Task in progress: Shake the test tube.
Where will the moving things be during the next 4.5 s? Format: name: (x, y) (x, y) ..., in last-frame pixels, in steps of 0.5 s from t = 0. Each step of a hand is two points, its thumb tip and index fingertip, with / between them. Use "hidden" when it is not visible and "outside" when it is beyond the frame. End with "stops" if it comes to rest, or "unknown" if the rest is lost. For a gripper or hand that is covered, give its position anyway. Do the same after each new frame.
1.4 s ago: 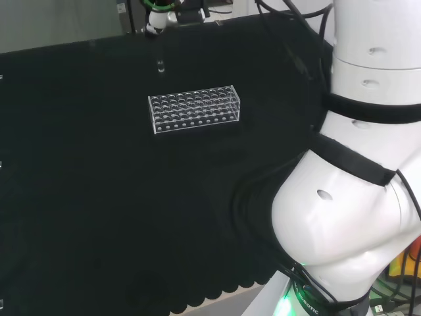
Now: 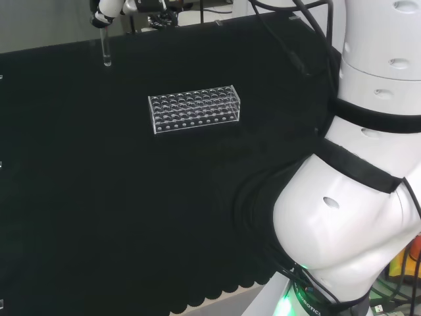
clear test tube: (105, 43) (162, 36) (222, 25) (252, 18) (210, 26) (146, 32) (126, 33) (175, 38) (241, 32) (247, 32)
white robot hand: (99, 24)/(105, 20) (153, 18)/(160, 14) (186, 14)/(193, 11) outside (202, 8)/(209, 5) (139, 11)/(145, 9) (119, 12)/(126, 9) (165, 20)/(172, 16) (230, 14)/(237, 11) (237, 13)/(245, 10)

